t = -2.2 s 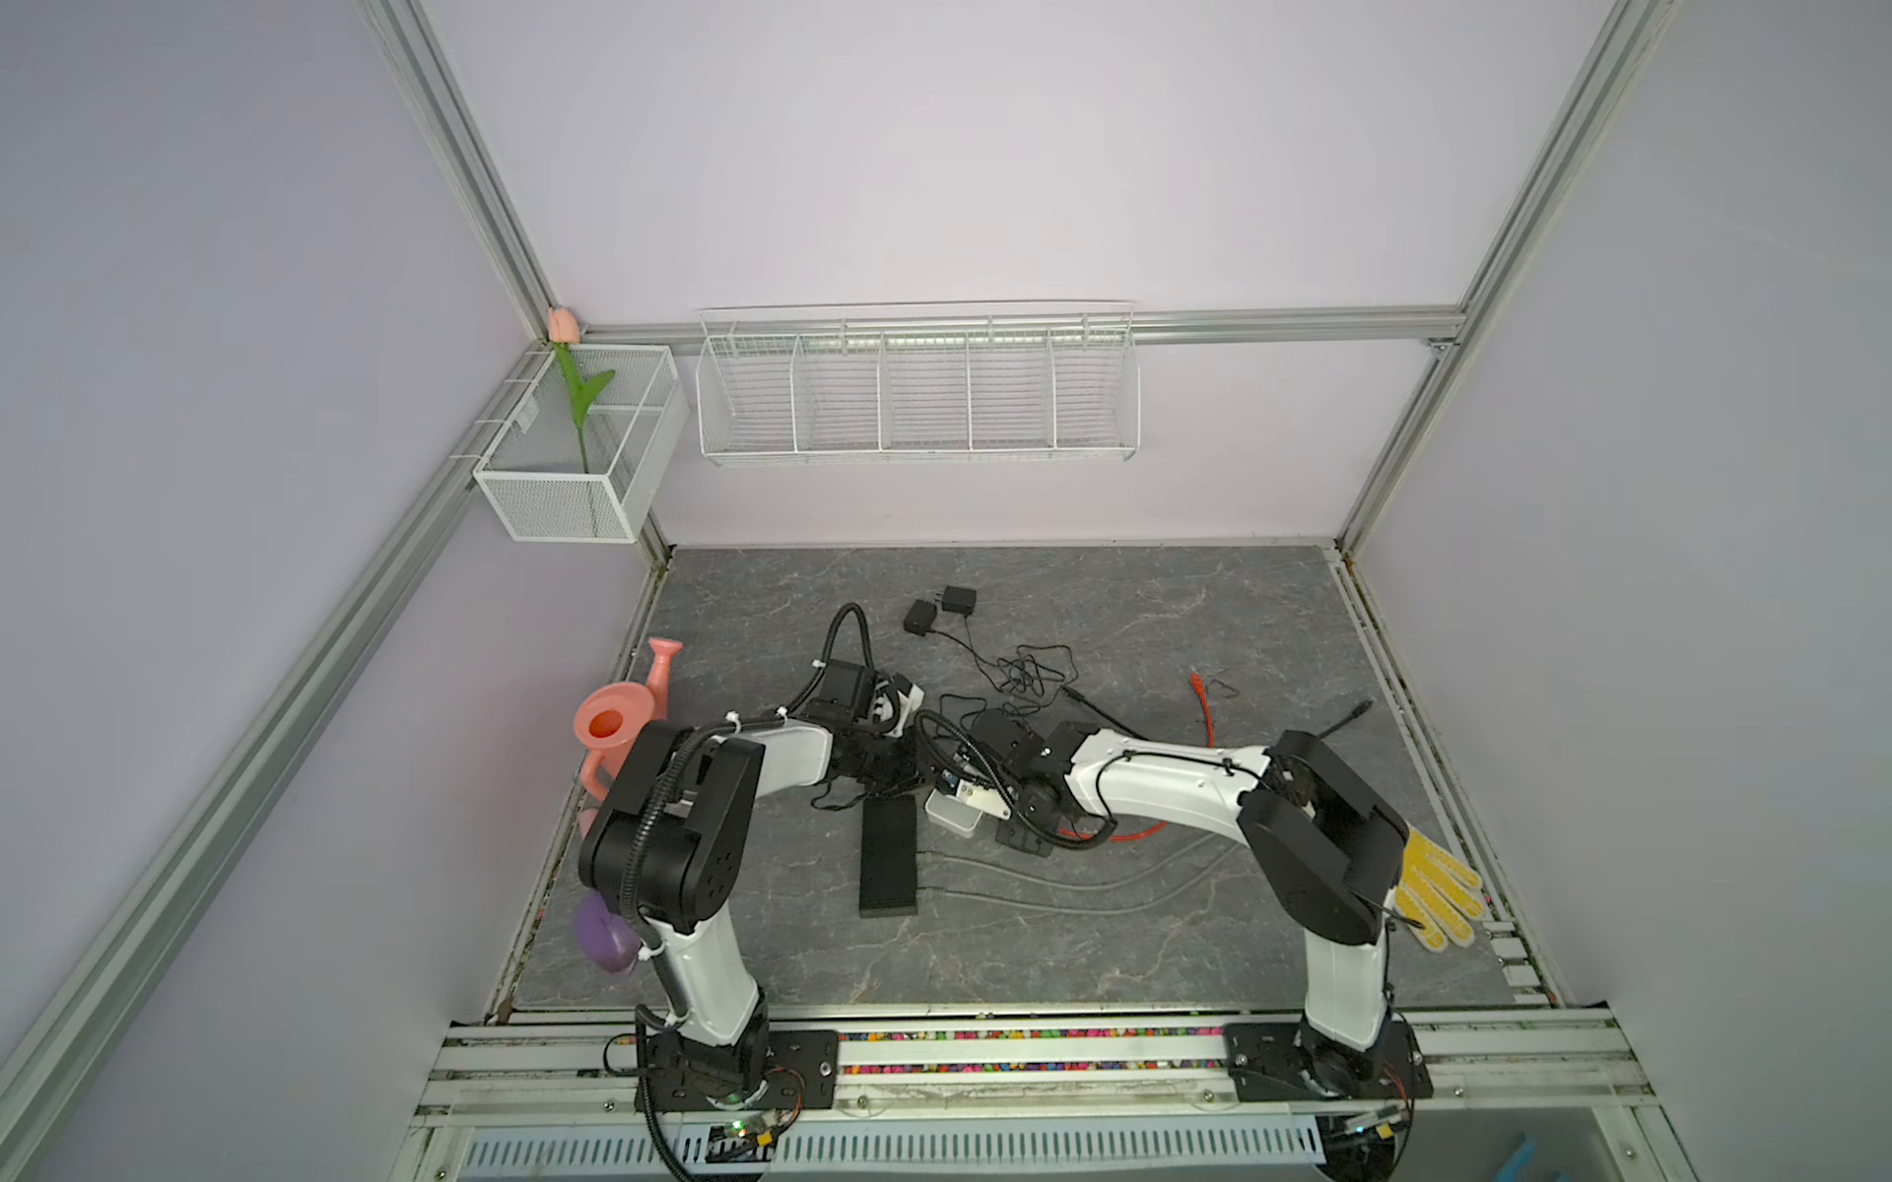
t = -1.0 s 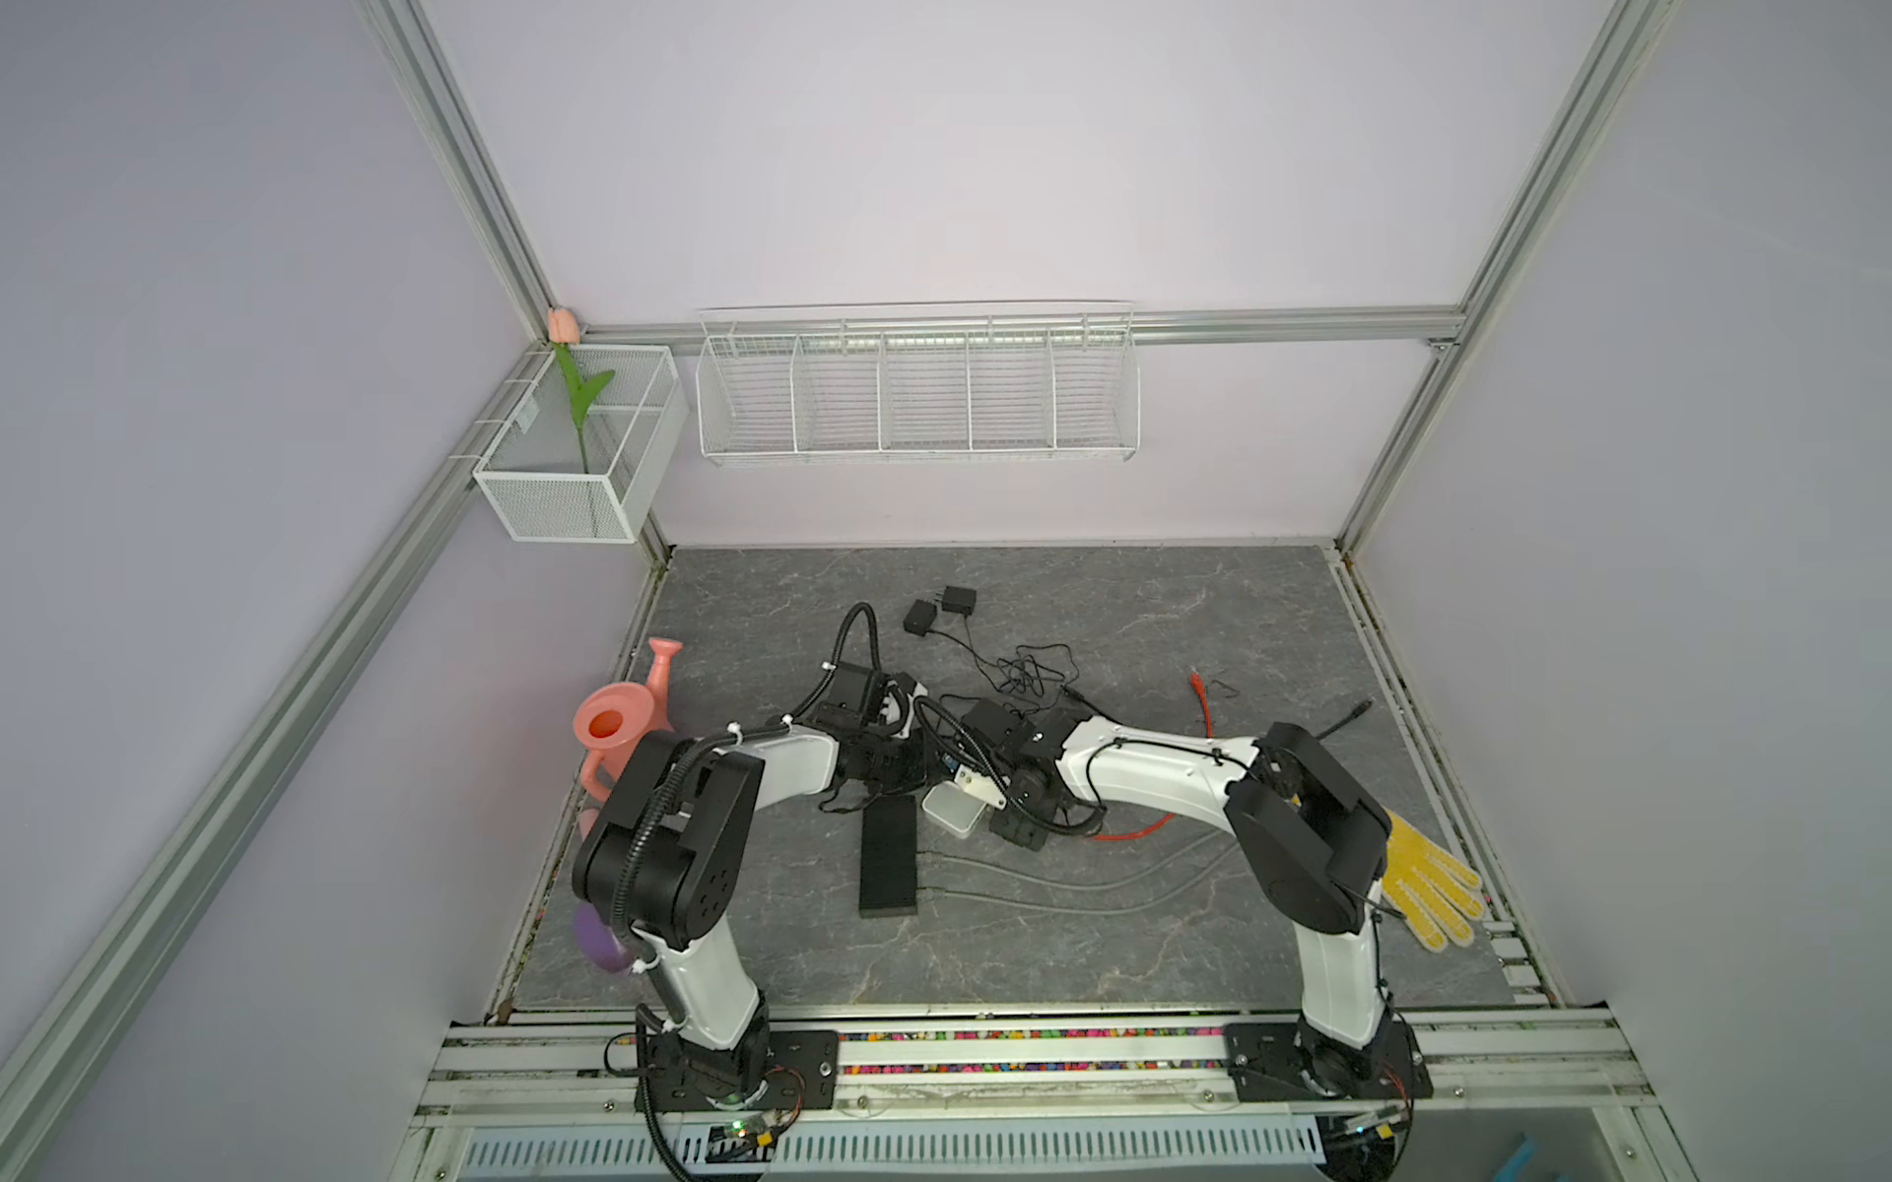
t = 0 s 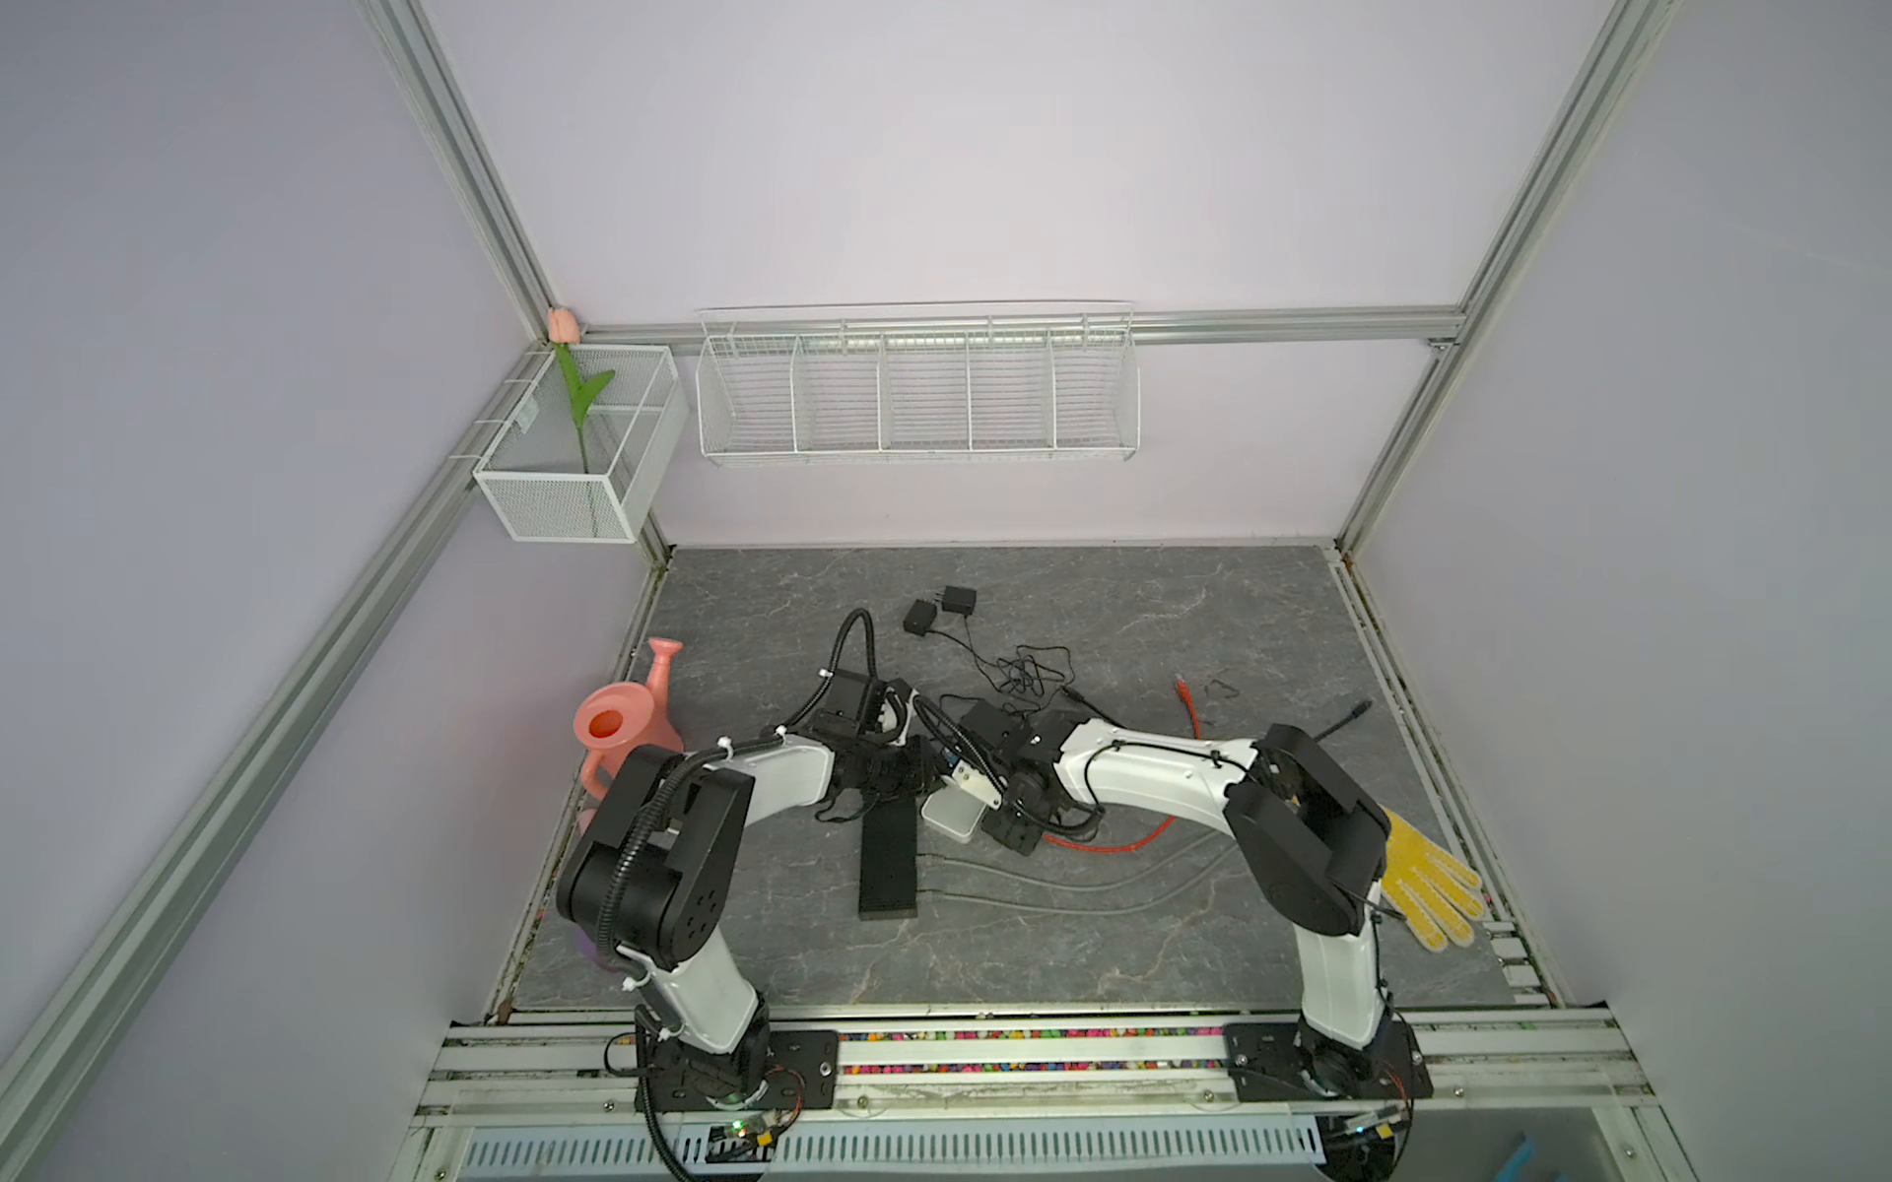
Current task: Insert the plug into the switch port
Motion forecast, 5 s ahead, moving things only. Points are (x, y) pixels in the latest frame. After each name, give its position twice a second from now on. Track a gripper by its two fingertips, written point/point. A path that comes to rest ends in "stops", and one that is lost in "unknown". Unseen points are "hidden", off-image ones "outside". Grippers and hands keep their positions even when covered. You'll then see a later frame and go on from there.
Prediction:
red ethernet cable: (1144, 842) (1144, 842) (1144, 839) (1144, 839) (1144, 839) (1147, 836) (1153, 827) (1157, 817) (1152, 786) (1129, 757) (1123, 759)
right gripper: (982, 827)/(987, 816) (982, 827)/(987, 816) (984, 824)/(990, 812) (984, 821)/(990, 809) (984, 816)/(990, 804) (990, 807)/(996, 795) (996, 801)/(1002, 789) (1003, 794)/(1009, 783) (1003, 790)/(1007, 778) (1009, 789)/(1012, 773) (1045, 715)/(1059, 699)

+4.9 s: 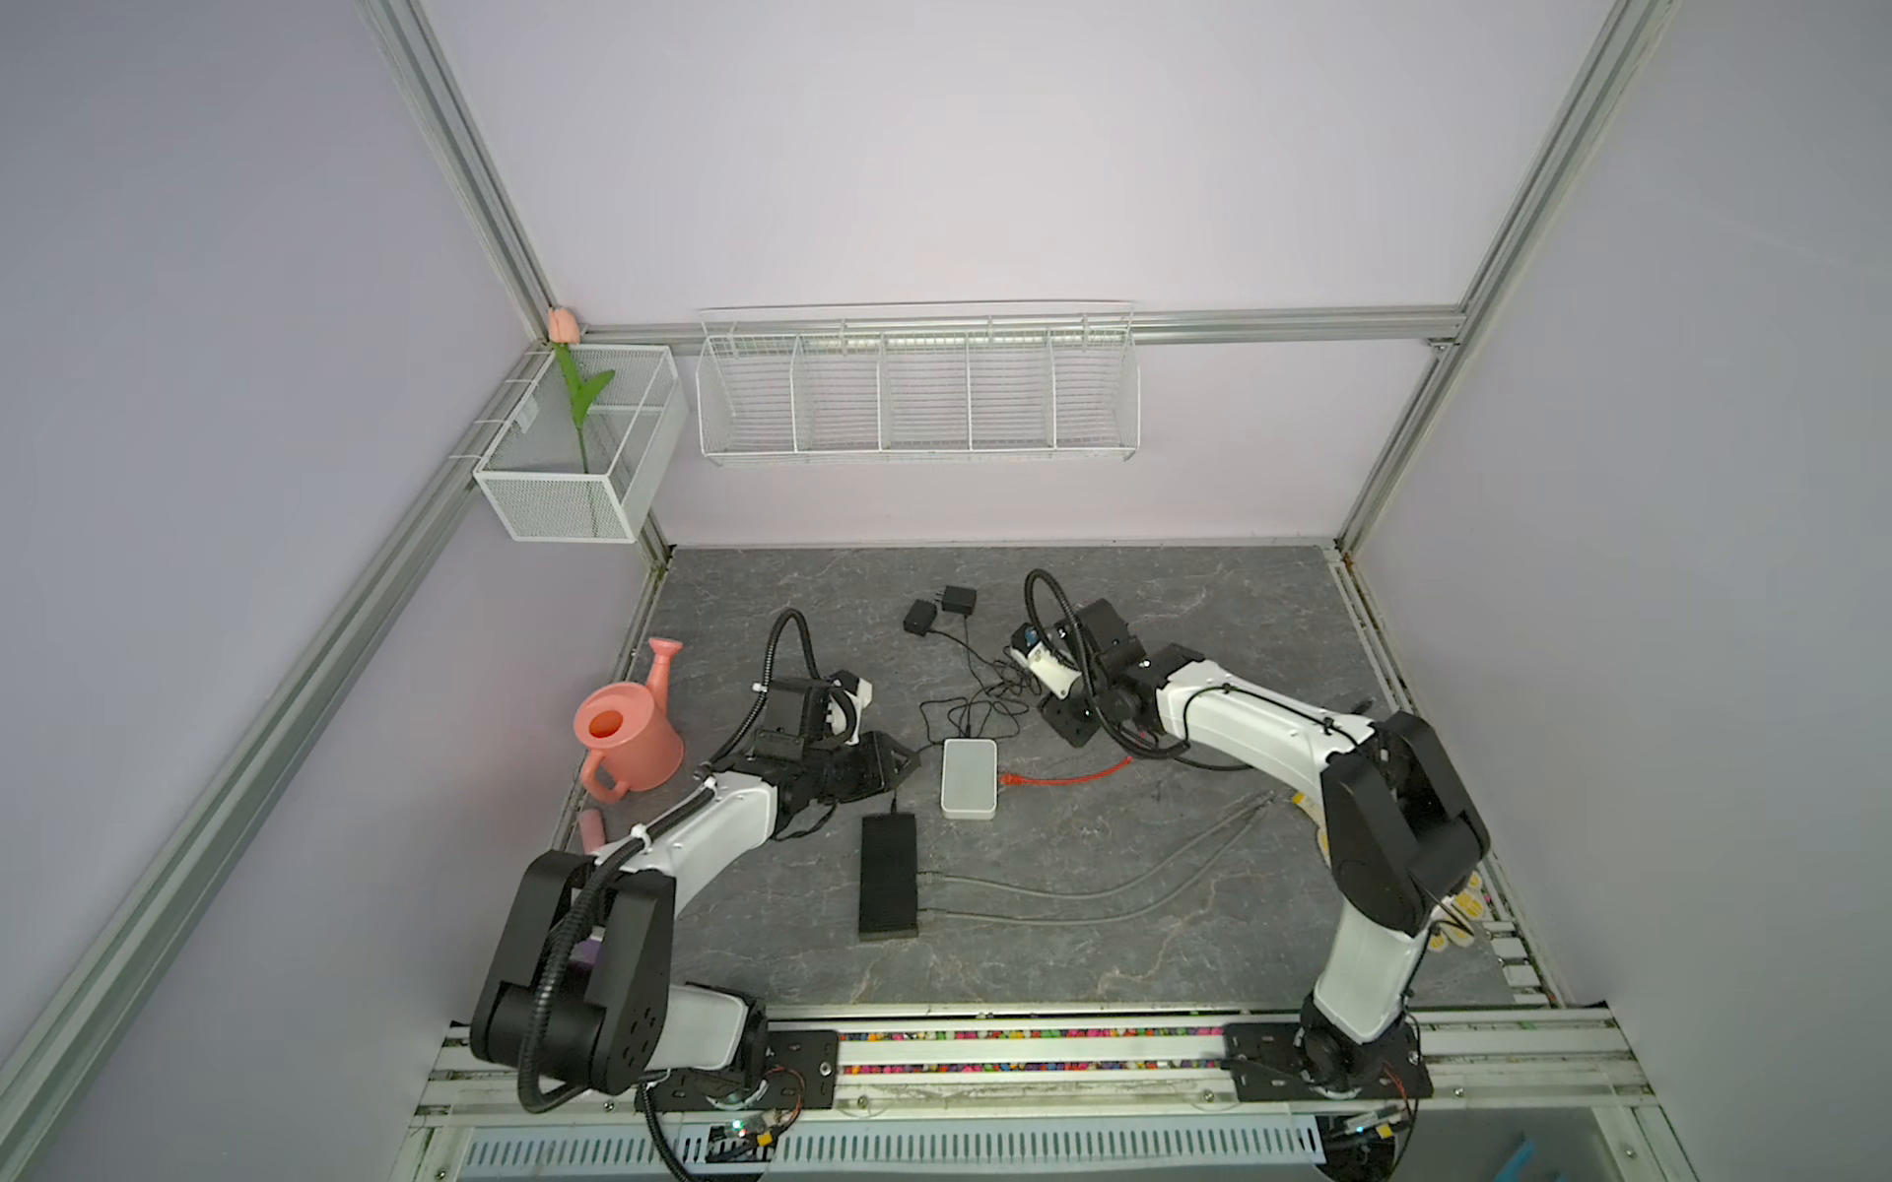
black ethernet cable: (1212, 765) (1212, 765) (1196, 776) (1169, 797) (1151, 813) stops
left gripper: (913, 771)/(913, 754) (924, 777)/(924, 758) (955, 780)/(953, 761) (990, 772)/(987, 756) (995, 756)/(992, 741) (996, 754)/(993, 741) (996, 754)/(993, 744) (996, 756)/(993, 747) (996, 759)/(993, 750) (996, 764)/(993, 753) (980, 766)/(977, 752)
right gripper: (1041, 718)/(1055, 700) (1057, 708)/(1067, 694) (1066, 731)/(1073, 720) (1062, 786)/(1068, 777) (1047, 824)/(1053, 815) (1044, 833)/(1049, 824) (1039, 829)/(1045, 820) (1046, 806)/(1052, 797) stops

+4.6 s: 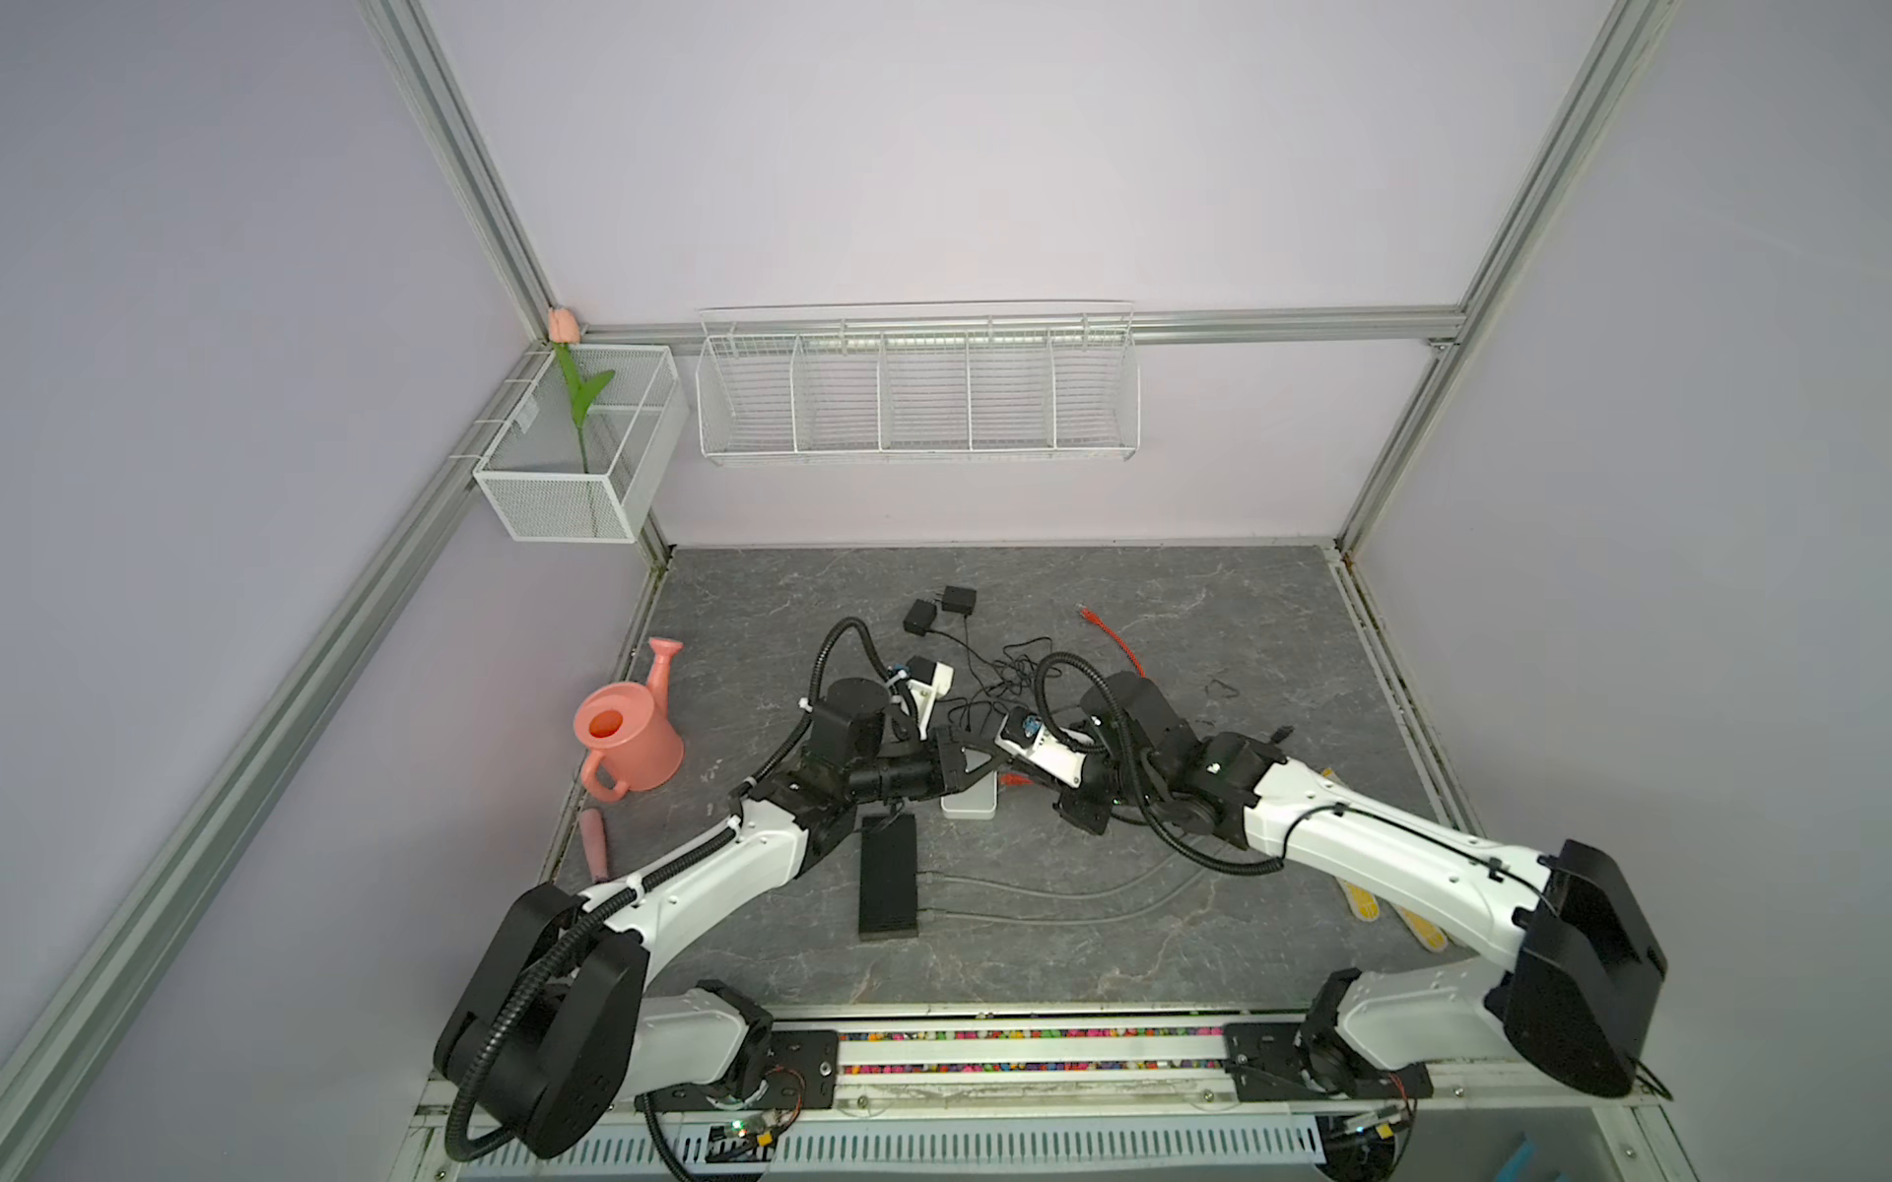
red ethernet cable: (1123, 754) (1123, 754) (1123, 754) (1123, 754) (1125, 755) (1130, 763) (1132, 765) (1132, 772) (1132, 798) (1134, 810) (1135, 819)
left gripper: (996, 765)/(993, 754) (974, 766)/(971, 751) (952, 767)/(949, 749) stops
right gripper: (1053, 807)/(1058, 798) (1040, 810)/(1046, 801) (1027, 813)/(1033, 804) (1016, 816)/(1022, 807) (1011, 819)/(1017, 810) (1011, 821)/(1017, 813) (1011, 821)/(1017, 813) (1009, 821)/(1015, 813) (1001, 831)/(1007, 822) stops

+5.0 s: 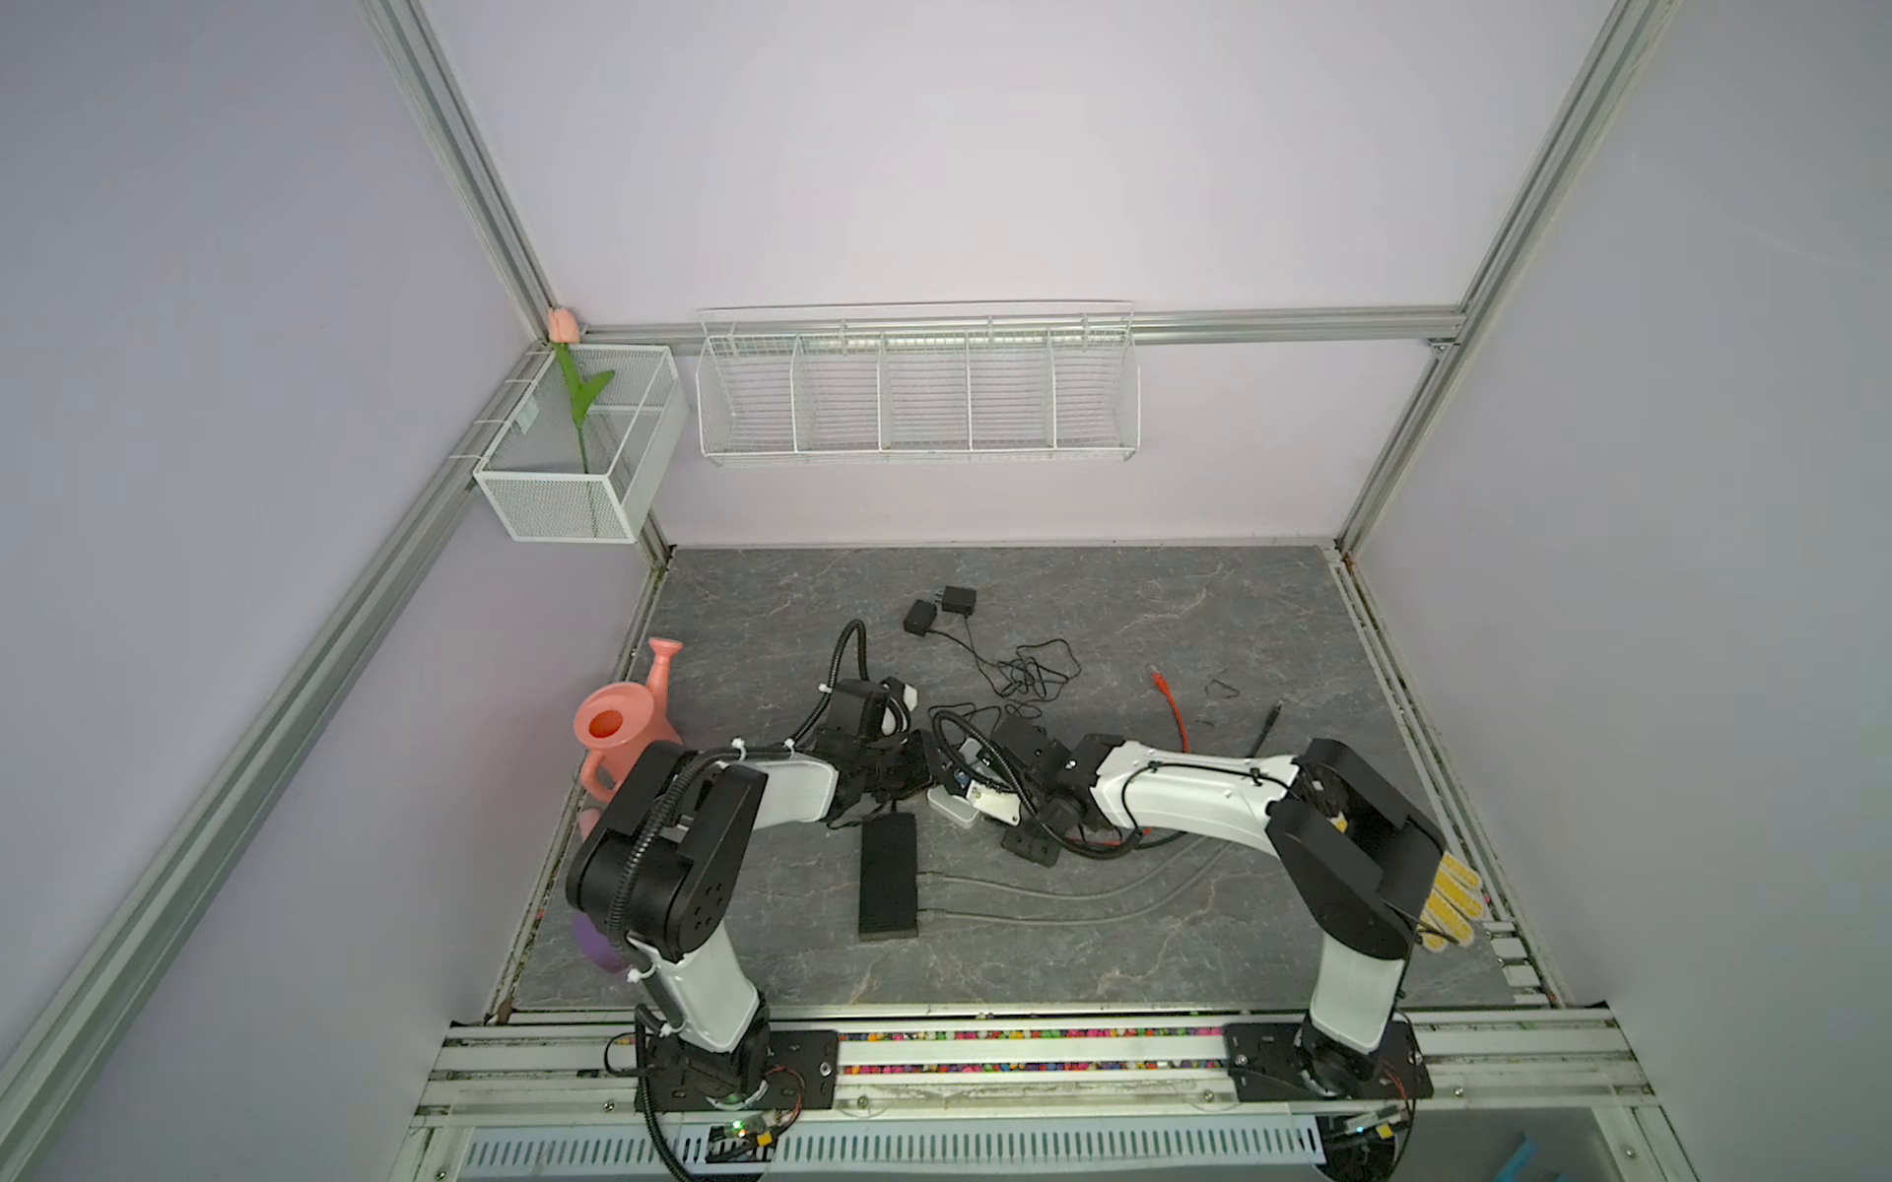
black ethernet cable: (1159, 839) (1159, 839) (1159, 839) (1159, 839) (1157, 842) (1149, 850) (1143, 860) stops

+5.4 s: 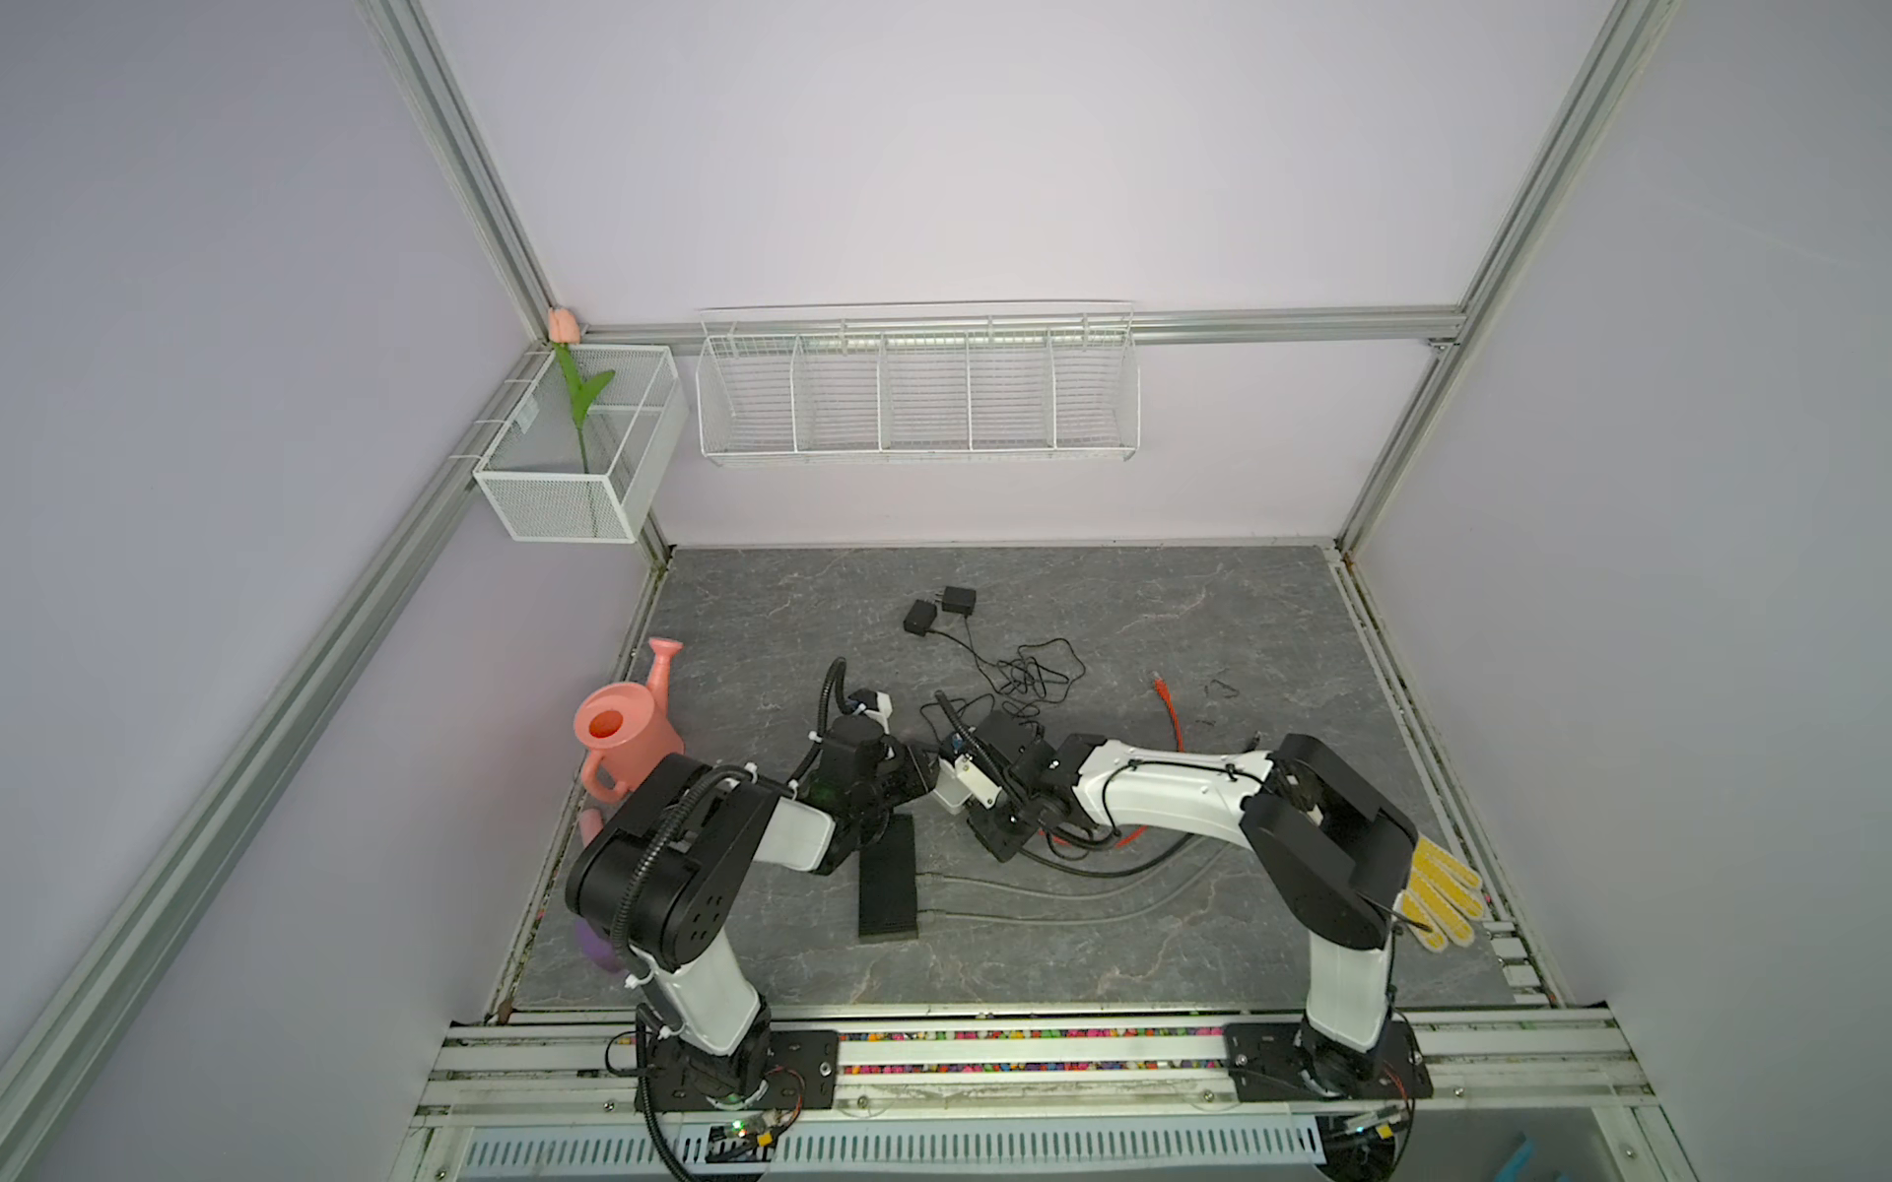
white network switch: (964, 780) (962, 764) (959, 748) stops
left gripper: (934, 783)/(934, 756) (918, 775)/(917, 743) (903, 766)/(900, 729) (875, 762)/(871, 716) (822, 776)/(808, 720) (801, 791)/(777, 733) (795, 799)/(769, 740) (795, 800)/(765, 743) (806, 789)/(765, 743) (829, 771)/(775, 739) (831, 771)/(777, 739)
right gripper: (964, 821)/(973, 813) (983, 797)/(994, 785) (1002, 773)/(1015, 758) (1044, 749)/(1050, 727) (1157, 758)/(1144, 716) (1223, 793)/(1217, 741) (1236, 808)/(1243, 757) (1232, 810)/(1247, 765) (1224, 801)/(1248, 764) stops

